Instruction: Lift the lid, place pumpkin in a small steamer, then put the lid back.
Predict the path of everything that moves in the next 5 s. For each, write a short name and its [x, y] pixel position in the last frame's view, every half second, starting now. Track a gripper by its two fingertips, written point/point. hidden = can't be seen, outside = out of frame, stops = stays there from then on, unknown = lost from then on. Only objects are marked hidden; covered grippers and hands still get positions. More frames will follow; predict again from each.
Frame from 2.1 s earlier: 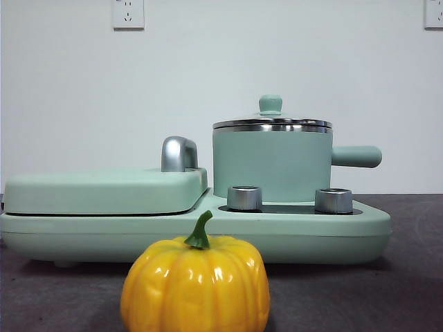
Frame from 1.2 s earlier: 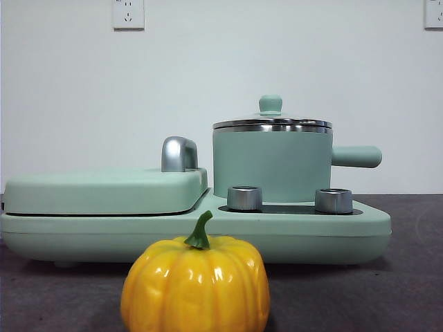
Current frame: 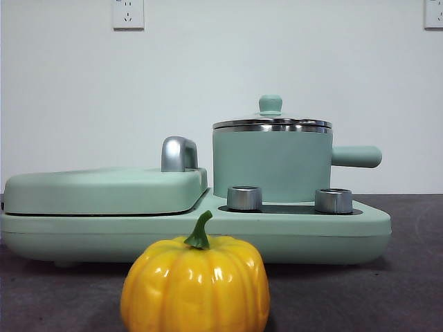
left gripper: outside [90, 0]/[81, 1] [175, 12]/[161, 25] [234, 51]/[215, 63] [265, 80]/[245, 89] [273, 101]/[254, 107] [277, 102]/[257, 107] [280, 105]/[262, 109] [282, 106]/[270, 109] [284, 106]/[273, 108] [284, 106]/[273, 108]

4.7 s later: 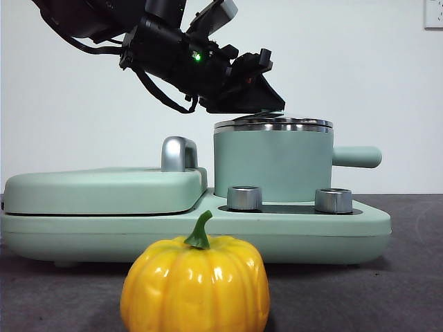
glass lid with green knob: [273, 118] [273, 118] [266, 93] [246, 58] [179, 44] [130, 21] [112, 16] [99, 14] stops
yellow toy pumpkin: [195, 286] [195, 286] [195, 286] [195, 286] [195, 286] [195, 286] [195, 286] [195, 286] [195, 287] [194, 286] [218, 233]
left gripper: [284, 106]/[273, 108] [284, 106]/[273, 108] [276, 75]/[266, 79] [257, 36]/[248, 43] [197, 24]/[188, 33] [152, 1]/[142, 10] [134, 0]/[125, 4] [122, 0]/[113, 1] stops
right gripper: outside outside outside outside [433, 0]/[438, 15] [390, 18]/[389, 42] [311, 82]/[329, 90] [235, 156]/[272, 149] [191, 249]/[236, 230] [189, 312]/[226, 281] [209, 238]/[254, 224]

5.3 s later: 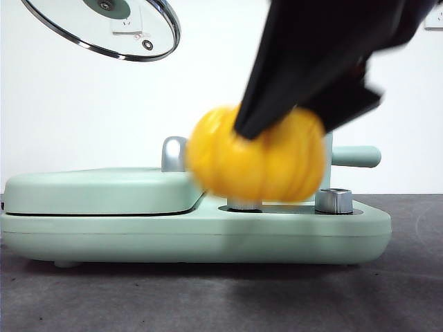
glass lid with green knob: [98, 12] [98, 12] [98, 12] [98, 12] [98, 12] [98, 12] [98, 12] [98, 12] [98, 12] [121, 20] [179, 46]
yellow toy pumpkin: [256, 152] [301, 98] [300, 75] [277, 93] [275, 124] hidden hidden hidden hidden hidden hidden
left gripper: [122, 0]/[113, 0] [122, 0]/[113, 0] [122, 0]/[113, 0] [122, 0]/[113, 0] [122, 0]/[113, 0] [122, 0]/[113, 0] [122, 0]/[113, 0] [122, 0]/[113, 0] [122, 0]/[113, 0] [143, 4]/[134, 8] [197, 26]/[188, 33]
right gripper: [243, 133]/[298, 141] [280, 78]/[337, 91] [278, 60]/[335, 66] [257, 82]/[307, 85] [254, 131]/[299, 132] [252, 160]/[293, 161] [245, 165]/[286, 167] [246, 148]/[289, 151] [267, 76]/[305, 82] [319, 35]/[362, 44] [369, 27]/[415, 39]

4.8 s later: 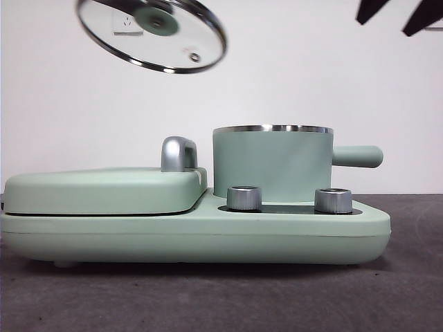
glass lid with green knob: [152, 29] [212, 66] [256, 95] [269, 111] [273, 118] [276, 117] [274, 118] [274, 112] [273, 115] stops
left gripper: [172, 9]/[163, 17] [227, 46]/[218, 52] [268, 75]/[259, 80] [280, 94]/[271, 97] [284, 104]/[274, 107] [287, 104]/[278, 106] [285, 104]/[276, 107] [286, 95]/[276, 98] [284, 100]/[275, 103] [289, 104]/[262, 107] [278, 87]/[240, 94]
right gripper: [361, 23]/[407, 35] [378, 32]/[426, 44] [391, 39]/[438, 51] [395, 43]/[441, 54] [398, 46]/[442, 56] [398, 46]/[442, 56] [401, 48]/[442, 59] [423, 64]/[442, 73] stops

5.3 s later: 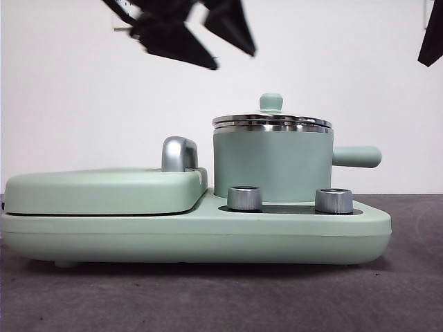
left gripper: [253, 53]/[216, 66] [129, 46]/[85, 65] [65, 24]/[43, 36] [34, 6]/[30, 14] [31, 3]/[26, 11] outside outside outside outside outside outside
right gripper: [423, 64]/[442, 73] [402, 50]/[442, 61] [406, 45]/[431, 51] [411, 43]/[419, 45] [409, 41]/[417, 43] [409, 41]/[417, 43] [409, 41]/[417, 43] [416, 37]/[423, 39] [422, 33]/[429, 35] outside outside

